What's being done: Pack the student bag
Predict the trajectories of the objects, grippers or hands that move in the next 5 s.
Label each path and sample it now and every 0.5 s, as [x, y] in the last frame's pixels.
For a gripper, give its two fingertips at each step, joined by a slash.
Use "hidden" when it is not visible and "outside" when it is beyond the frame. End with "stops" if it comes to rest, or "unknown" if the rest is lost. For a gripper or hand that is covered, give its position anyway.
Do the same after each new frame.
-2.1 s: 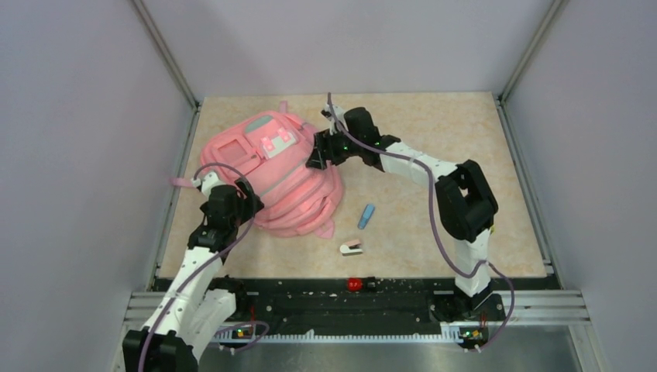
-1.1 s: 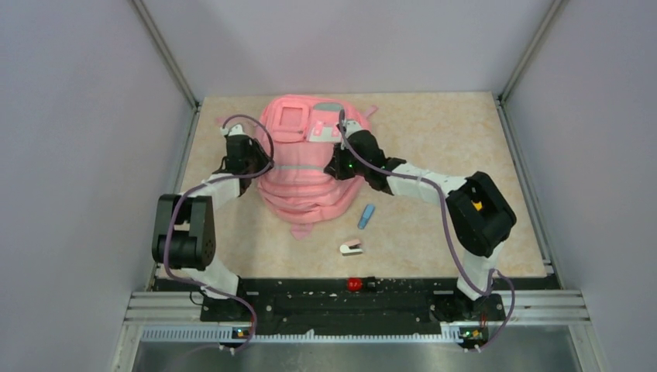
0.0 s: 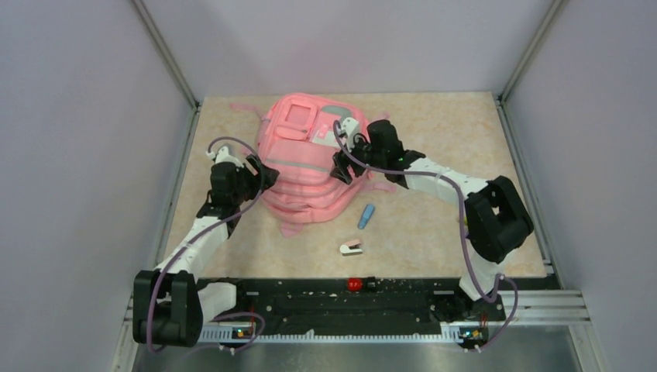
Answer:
pink backpack: [312, 157] [312, 157] [312, 157] [312, 157] [313, 163] [314, 169] [313, 171] [311, 171] [298, 167] [293, 156] [294, 155]
robot's left gripper: [261, 182]/[277, 172] [253, 179]/[271, 167] [247, 168]/[266, 157] [269, 157]/[269, 157] [266, 162]/[267, 161] [261, 165]/[264, 164] [260, 168]/[262, 166] [259, 171]/[262, 169] [260, 181]/[263, 179] [276, 187]/[287, 180] [264, 183]/[278, 174]
robot's right gripper: [331, 173]/[342, 158] [333, 181]/[340, 167] [336, 177]/[336, 176] [336, 179]/[336, 178] [328, 193]/[329, 193] [322, 207]/[323, 207] [330, 200]/[331, 200] [304, 207]/[305, 207] [302, 194]/[303, 193] [325, 173]/[326, 173] [329, 171]/[330, 171]

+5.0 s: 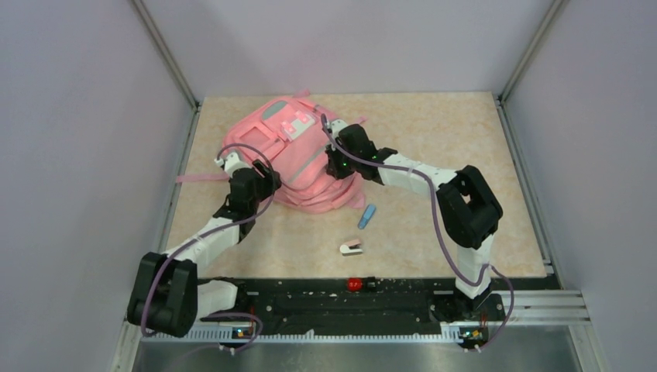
robot's left gripper: [264, 183]/[278, 174] [275, 180]/[275, 179] [274, 181]/[274, 181] [270, 186]/[274, 182] [254, 173]/[277, 166] [292, 166]/[316, 175] [309, 166]/[331, 177] [303, 171]/[319, 177] [299, 167]/[315, 173] [299, 173]/[312, 178] [309, 174]/[309, 174]
robot's right gripper: [329, 171]/[330, 171] [333, 176]/[333, 176] [315, 197]/[316, 197] [289, 206]/[294, 201] [325, 175]/[347, 163] [369, 173]/[396, 165] [374, 170]/[402, 163] [372, 171]/[399, 165] [372, 172]/[398, 165] [371, 172]/[397, 165] [377, 185]/[396, 182]

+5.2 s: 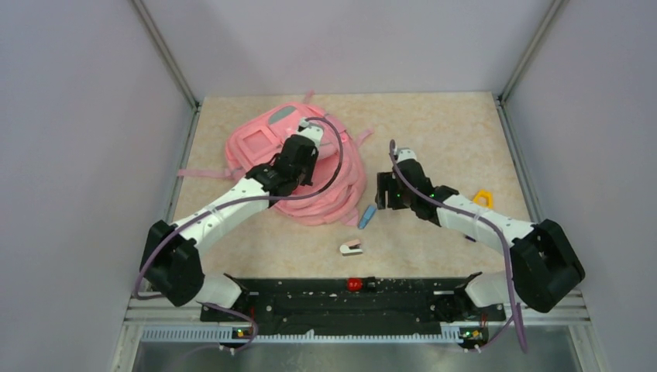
blue highlighter: [366, 216] [366, 218] [367, 218] [369, 218] [375, 218] [354, 196] hidden hidden hidden [312, 168] [312, 168]
robot's right gripper: [377, 199]/[396, 197] [366, 216]/[385, 214] [364, 213]/[383, 211] [368, 215]/[379, 213] [372, 216]/[376, 215] [353, 192]/[358, 191] [320, 172]/[324, 171] [311, 158]/[315, 157] [306, 161]/[326, 155] [322, 178]/[344, 166] [352, 246]/[366, 227]

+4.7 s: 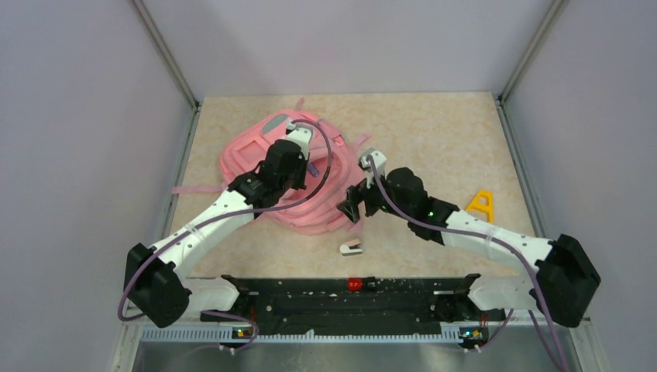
small pink and white stapler: [351, 248] [351, 248] [351, 248] [351, 248] [351, 248] [351, 248] [352, 248] hidden hidden hidden [312, 168]
robot's right gripper: [338, 205]/[357, 188] [351, 256]/[363, 235] [342, 258]/[350, 233] [340, 261]/[345, 235] [344, 259]/[348, 243] [348, 259]/[355, 241] [351, 257]/[354, 248] [343, 223]/[347, 216] [325, 176]/[330, 170] [311, 163]/[322, 152] [315, 168]/[333, 153]

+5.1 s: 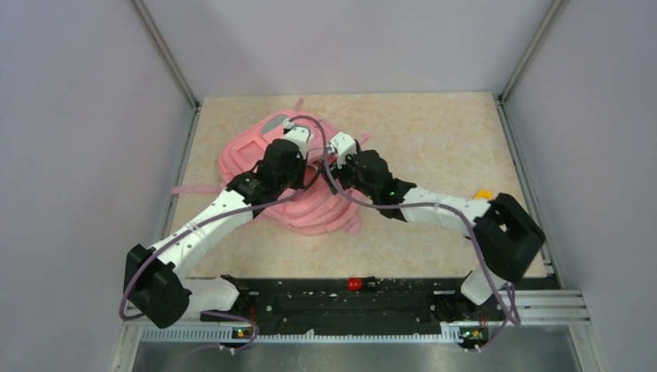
pink backpack: [292, 172] [292, 172] [292, 172] [292, 172] [292, 172] [292, 174] [293, 175] [293, 175] [293, 175] [293, 175] [316, 175]
red and black stamp: [361, 284] [361, 284] [361, 284] [363, 283] [364, 283] [350, 220] [320, 173] hidden hidden [313, 178] hidden
robot's left gripper: [302, 172]/[302, 172] [302, 173]/[302, 173] [302, 173]/[302, 173] [303, 173]/[303, 173] [303, 173]/[303, 173] [304, 175]/[304, 175] [303, 175]/[303, 175] [302, 174]/[302, 174] [302, 174]/[302, 174] [308, 177]/[308, 177] [353, 180]/[353, 180]
robot's right gripper: [323, 174]/[341, 158] [358, 230]/[376, 217] [365, 275]/[383, 270] [364, 283]/[378, 280] [368, 282]/[377, 280] [361, 225]/[369, 222] [323, 175]/[332, 170] [307, 181]/[314, 176] [301, 184]/[317, 172] [323, 199]/[345, 183] [342, 210]/[366, 192]

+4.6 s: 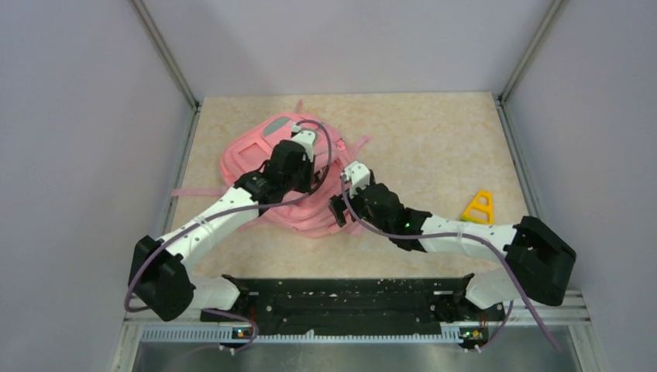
pink backpack: [293, 175] [324, 175] [325, 175] [326, 176] [327, 176] [329, 173] [333, 166] [336, 159] [336, 159] [337, 159] [330, 163]
robot's left gripper: [313, 179]/[313, 179] [357, 179]/[359, 179] [318, 185]/[338, 186] [284, 207]/[305, 201] [284, 208]/[302, 199] [292, 205]/[300, 200] [289, 188]/[289, 188] [279, 167]/[293, 161] [290, 197]/[306, 189] [318, 208]/[330, 200] [322, 203]/[322, 203]
robot's right gripper: [330, 205]/[352, 188] [343, 210]/[366, 195] [343, 222]/[360, 214] [337, 216]/[350, 210] [345, 211]/[348, 210] [346, 210]/[347, 210] [356, 204]/[357, 204] [356, 194]/[357, 194] [351, 198]/[351, 198] [349, 200]/[349, 200] [359, 197]/[359, 197]

